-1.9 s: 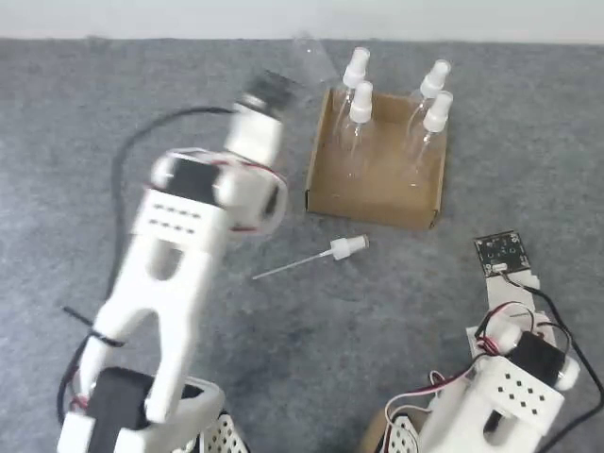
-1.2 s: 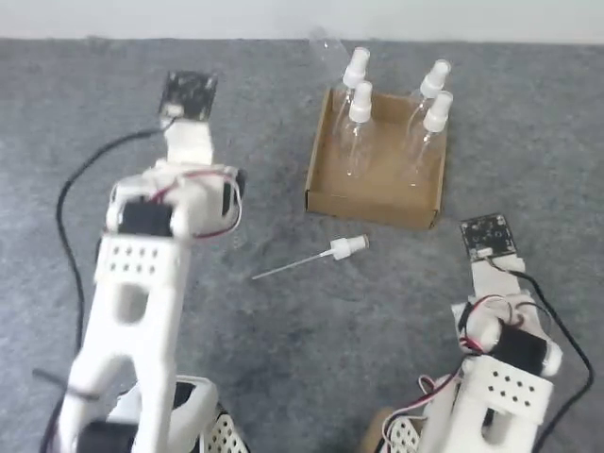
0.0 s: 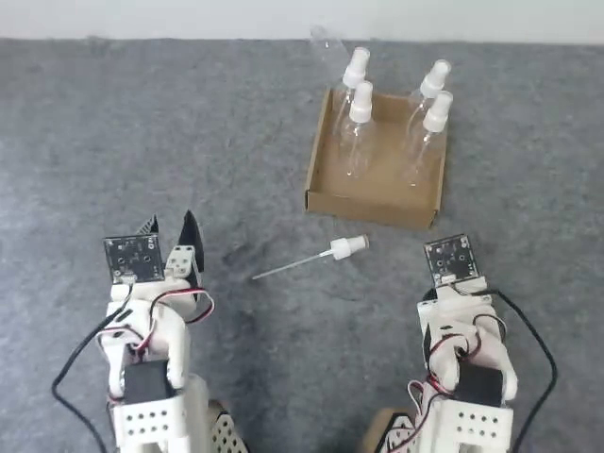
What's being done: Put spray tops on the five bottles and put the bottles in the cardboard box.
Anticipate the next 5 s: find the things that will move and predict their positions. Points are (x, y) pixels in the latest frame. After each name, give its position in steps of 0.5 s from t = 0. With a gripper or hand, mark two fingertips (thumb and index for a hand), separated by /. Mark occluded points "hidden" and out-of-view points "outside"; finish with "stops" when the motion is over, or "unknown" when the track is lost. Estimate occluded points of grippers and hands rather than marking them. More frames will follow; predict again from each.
clear plastic bottle: (331, 57) (331, 57) (331, 57) (331, 57) (331, 57) (331, 57) (331, 57) (331, 57) (327, 59) (253, 106) (369, 233)
left gripper: (155, 215)/(189, 210) (174, 282)/(207, 280) stops
right gripper: (430, 291)/(461, 285) (428, 312)/(458, 306) stops
human hand: outside outside outside outside outside outside outside (291, 76)/(303, 38) (314, 90)/(341, 54) (261, 143)/(246, 80) (363, 258)/(379, 217)

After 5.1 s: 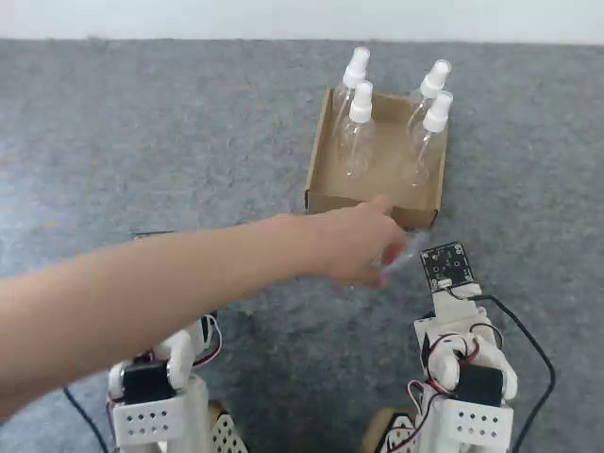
clear plastic bottle: (393, 259) (398, 291) stops
human hand: (383, 281)/(406, 244) (62, 332)/(68, 274) outside outside outside outside outside outside outside outside outside

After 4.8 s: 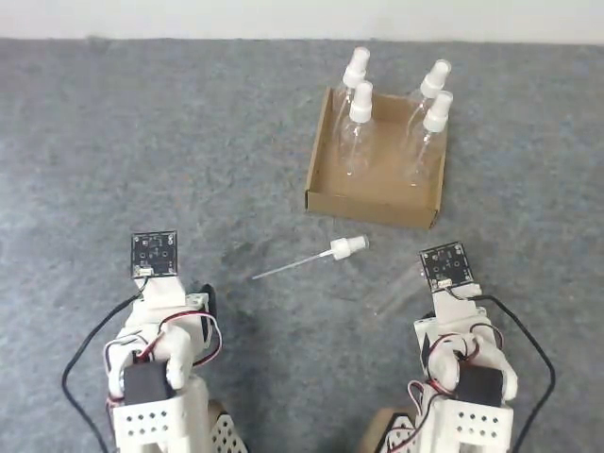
left gripper: (175, 285)/(208, 284) (175, 285)/(208, 284) (175, 285)/(208, 284) (175, 285)/(208, 284) (175, 285)/(208, 284) (178, 283)/(211, 283) (193, 276)/(226, 277) (188, 276)/(221, 276) (185, 276)/(218, 276) (185, 276)/(218, 276) (191, 274)/(223, 276)
right gripper: (428, 312)/(458, 306) (428, 312)/(458, 306) (428, 312)/(458, 306) (428, 312)/(458, 306) (428, 312)/(458, 306) (428, 312)/(458, 306) (430, 304)/(459, 298) (445, 260)/(468, 257) (439, 239)/(460, 240) (412, 259)/(441, 262) (400, 278)/(434, 283)

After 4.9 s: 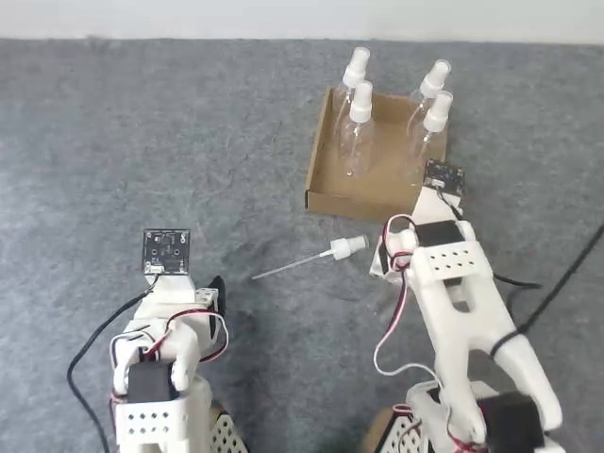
white spray top with tube: (327, 253) (327, 253) (327, 253) (327, 253) hidden hidden hidden hidden hidden (209, 275) (208, 272)
left gripper: (185, 276)/(218, 276) (217, 270)/(245, 278) (249, 265)/(271, 280) (280, 260)/(298, 282) (306, 248)/(322, 270) (331, 236)/(345, 258) (334, 239)/(343, 252) (272, 240)/(283, 246) (231, 247)/(243, 251) (210, 247)/(227, 252) (207, 241)/(232, 247)
right gripper: (390, 275)/(425, 280) (440, 291)/(472, 294) (490, 307)/(520, 307) (540, 324)/(568, 321) stops

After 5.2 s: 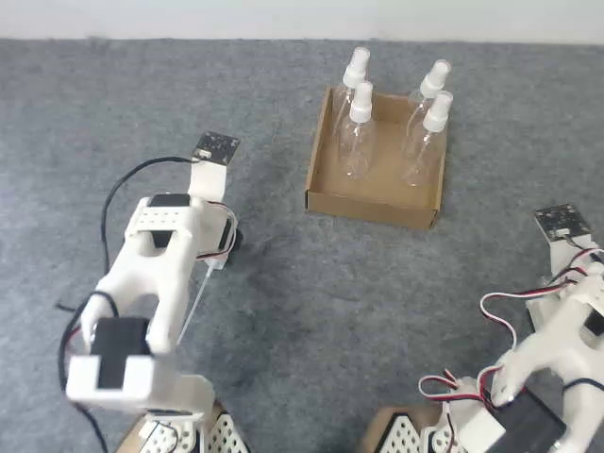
clear plastic bottle: hidden hidden (552, 340) (555, 338) hidden hidden hidden (317, 237) (291, 263) stops
white spray top with tube: (209, 273) (196, 264) hidden hidden hidden hidden (190, 260) (168, 156) (193, 142) (222, 162) (248, 190)
left gripper: (207, 241)/(233, 246) (198, 239)/(216, 243) (222, 252)/(236, 256) (231, 257)/(243, 261) (231, 257)/(243, 261) (231, 257)/(243, 261) (194, 183)/(210, 183) (137, 99)/(164, 94) (149, 91)/(174, 83) (186, 109)/(209, 103) (221, 143)/(243, 139)
right gripper: (538, 322)/(566, 319) (538, 322)/(566, 319) (530, 308)/(565, 304) (522, 304)/(566, 300) (525, 309)/(559, 308) (532, 292)/(565, 292) (394, 219)/(427, 210) (295, 243)/(328, 218) (264, 268)/(296, 233) (264, 269)/(294, 234) (264, 273)/(294, 237)

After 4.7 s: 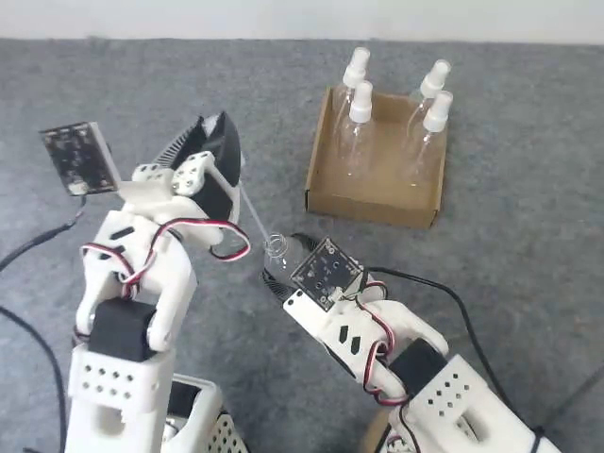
clear plastic bottle: (291, 264) (290, 266) (290, 265) (291, 260) (291, 260) (291, 260) (291, 262) (291, 262) (295, 259) (302, 254) (303, 257)
white spray top with tube: (234, 170) (256, 204) (271, 226) (274, 230) (274, 233) (275, 233) (274, 235) (274, 236) (275, 232) (278, 224) (282, 225)
left gripper: (201, 116)/(224, 110) (235, 160)/(256, 158) (256, 189)/(277, 189) (247, 187)/(272, 187) (207, 162)/(245, 157) (216, 157)/(248, 156) (233, 170)/(264, 172) (242, 179)/(273, 182) (244, 183)/(274, 187) (220, 170)/(252, 173) (197, 155)/(236, 159)
right gripper: (263, 270)/(293, 234) (264, 276)/(294, 239) (266, 277)/(295, 239) (267, 272)/(295, 234) (264, 267)/(294, 235) (264, 267)/(294, 235) (265, 268)/(296, 236) (265, 269)/(296, 237) (269, 266)/(300, 234) (274, 260)/(307, 229) (276, 259)/(308, 229)

